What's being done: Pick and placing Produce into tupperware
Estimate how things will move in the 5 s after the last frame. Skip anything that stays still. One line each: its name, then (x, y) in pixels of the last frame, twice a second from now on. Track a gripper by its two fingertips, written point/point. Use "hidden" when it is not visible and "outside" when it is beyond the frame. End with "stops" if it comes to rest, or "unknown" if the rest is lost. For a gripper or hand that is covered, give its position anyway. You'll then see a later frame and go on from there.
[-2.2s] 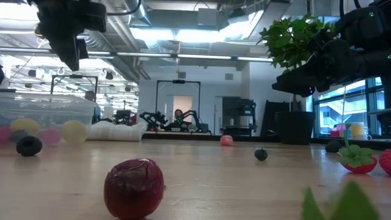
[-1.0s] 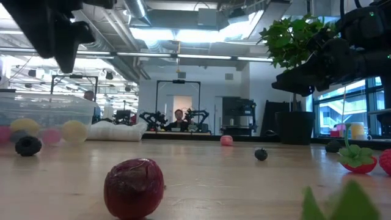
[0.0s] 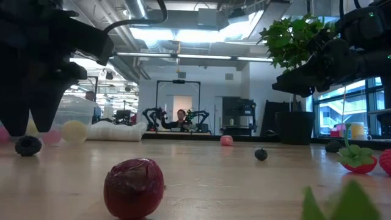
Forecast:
robot's left gripper: (44, 131)/(20, 135) (40, 138)/(19, 144) (47, 143)/(30, 149) (40, 152)/(27, 157) (27, 153)/(11, 158) (26, 153)/(13, 156) (32, 151)/(19, 155) (45, 108)/(37, 108) (64, 79)/(61, 79) (55, 114)/(53, 114) (48, 133)/(47, 135)

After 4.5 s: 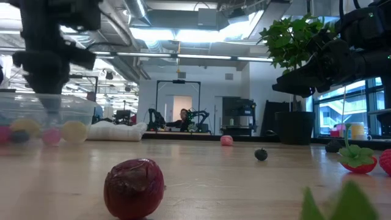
robot's left gripper: (55, 114)/(53, 114) (48, 133)/(47, 135) (49, 133)/(47, 135) (51, 130)/(48, 131) (108, 88)/(105, 84) (147, 43)/(130, 30) (186, 46)/(152, 29) (191, 66)/(119, 48) (194, 91)/(105, 76) (189, 121)/(120, 120) (182, 129)/(102, 129)

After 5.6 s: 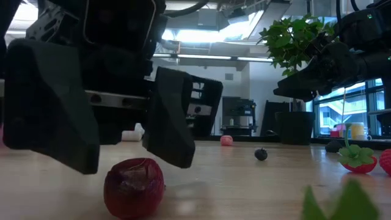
dark red cherry: (134, 189) (138, 185) (125, 183) (139, 128) hidden hidden hidden hidden hidden (35, 132) (32, 134)
robot's left gripper: (180, 154)/(95, 157) (183, 188)/(107, 193) (148, 186)/(113, 185) (157, 129)/(139, 122) (124, 88)/(117, 85) (101, 72)/(99, 72) (64, 99)/(63, 100) (45, 124)/(44, 125) stops

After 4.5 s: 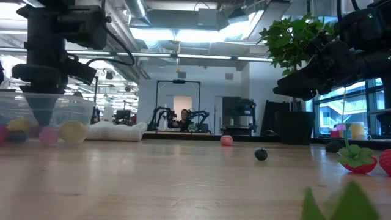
robot's left gripper: (45, 125)/(43, 126) (46, 125)/(43, 126) (64, 110)/(62, 110) (120, 29)/(117, 23) (154, 10)/outside (197, 21)/outside (213, 45)/(187, 12) (213, 31)/(175, 20) (258, 46)/(182, 45) (313, 144)/(245, 183) (328, 136)/(260, 182)

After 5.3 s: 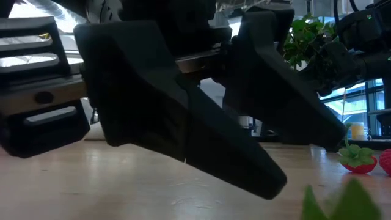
toy fruit with green leaves: (343, 208) (343, 208) (305, 209) (266, 209) (238, 210) (233, 210) (191, 208) (148, 207) (177, 211) (177, 211) (173, 210)
robot's left gripper: (330, 135)/(272, 178) (330, 132)/(275, 161) (381, 163)/(304, 206) outside outside outside outside outside outside outside outside
robot's right gripper: (277, 86)/(273, 94) (277, 86)/(273, 94) (277, 88)/(274, 96) (280, 98)/(277, 105) (280, 98)/(277, 106) (280, 99)/(277, 106) (316, 40)/(292, 59) (333, 22)/(301, 41) (319, 29)/(293, 47) (319, 25)/(293, 45) (310, 15)/(289, 37)

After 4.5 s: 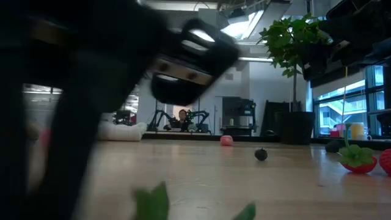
toy fruit with green leaves: (177, 211) (173, 210) (170, 209) (167, 209) (166, 209) (165, 208) (164, 208) stops
robot's left gripper: outside outside (101, 84)/(101, 84) (128, 65)/(128, 65) (138, 71)/(136, 69) (139, 71)/(137, 68) (139, 71)/(137, 69) (136, 82)/(133, 81) (134, 88)/(131, 88) (133, 91)/(129, 91) (131, 94)/(128, 95)
robot's right gripper: (319, 25)/(293, 45) (310, 15)/(289, 37) outside/(279, 4) (235, 21)/(233, 30) (217, 29)/(214, 39) (236, 36)/(219, 52) (220, 16)/(186, 41) (211, 50)/(162, 80) (185, 86)/(92, 117) outside outside

